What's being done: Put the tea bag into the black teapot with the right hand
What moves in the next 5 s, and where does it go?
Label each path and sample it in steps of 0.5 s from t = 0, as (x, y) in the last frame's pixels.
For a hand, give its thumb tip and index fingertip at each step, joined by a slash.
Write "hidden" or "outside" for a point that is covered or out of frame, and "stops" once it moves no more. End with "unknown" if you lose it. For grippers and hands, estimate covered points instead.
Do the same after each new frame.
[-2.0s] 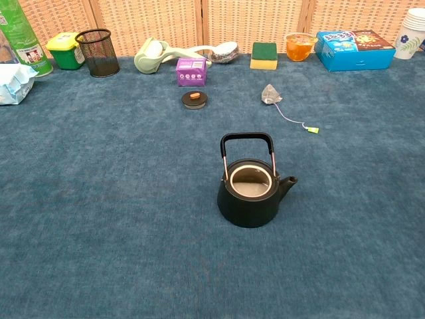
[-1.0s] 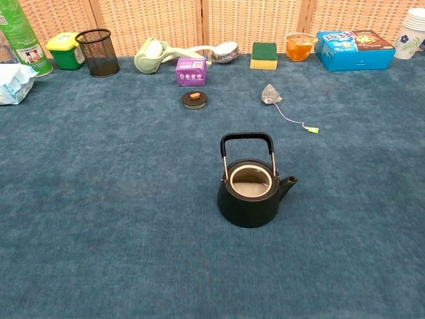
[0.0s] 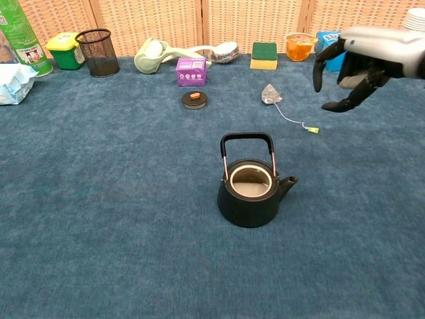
right robot hand: (323, 107)/(317, 90) (307, 105)/(302, 101) (310, 106)/(305, 106) (307, 118)/(302, 118) (308, 122)/(304, 117) (312, 128)/(309, 121) (313, 131)/(310, 126) (313, 132)/(312, 128) stops

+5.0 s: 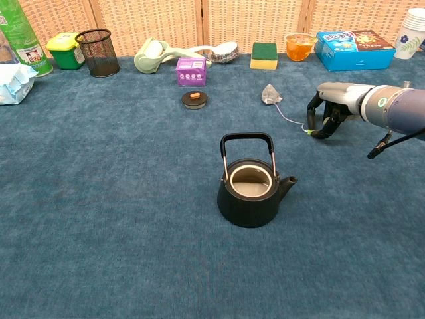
pyramid tea bag: (272, 96) (272, 96) (272, 96) (272, 96) (273, 99) (278, 110) (280, 140) (281, 110) (257, 116) (259, 136) (245, 184)
right robot hand: (312, 134)/(312, 130) (311, 134)/(313, 130) (311, 130)/(313, 128) (310, 125)/(313, 122) (306, 111)/(309, 108) (301, 96)/(304, 93) (307, 63)/(309, 58) (310, 22)/(313, 15) (288, 4)/(292, 0) (275, 24)/(277, 18) (267, 66)/(267, 57)

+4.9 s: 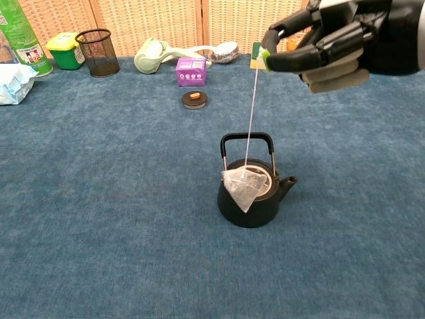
pyramid tea bag: (244, 186) (246, 175) (252, 179) (252, 181) (252, 181) (252, 182) (252, 182) (252, 182) (252, 183) (254, 189) (254, 190)
right robot hand: (268, 62)/(268, 53) (264, 84)/(265, 75) (268, 107)/(267, 98) (296, 125)/(296, 117) (327, 137)/(317, 136) (342, 135)/(304, 118) (339, 124)/(285, 132) (317, 148)/(263, 159) (303, 159)/(255, 170) (295, 176)/(252, 186) (283, 169)/(240, 178)

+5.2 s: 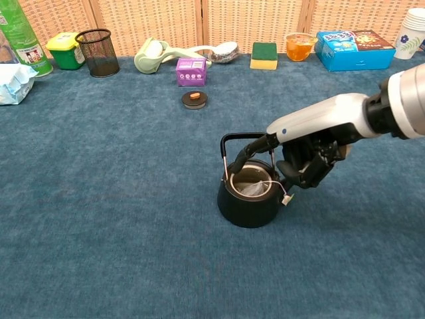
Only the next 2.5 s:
right robot hand: (278, 163)/(234, 172) (319, 134)/(271, 142) (353, 97)/(308, 84) (396, 68)/(371, 50) (424, 74)/(417, 56) outside

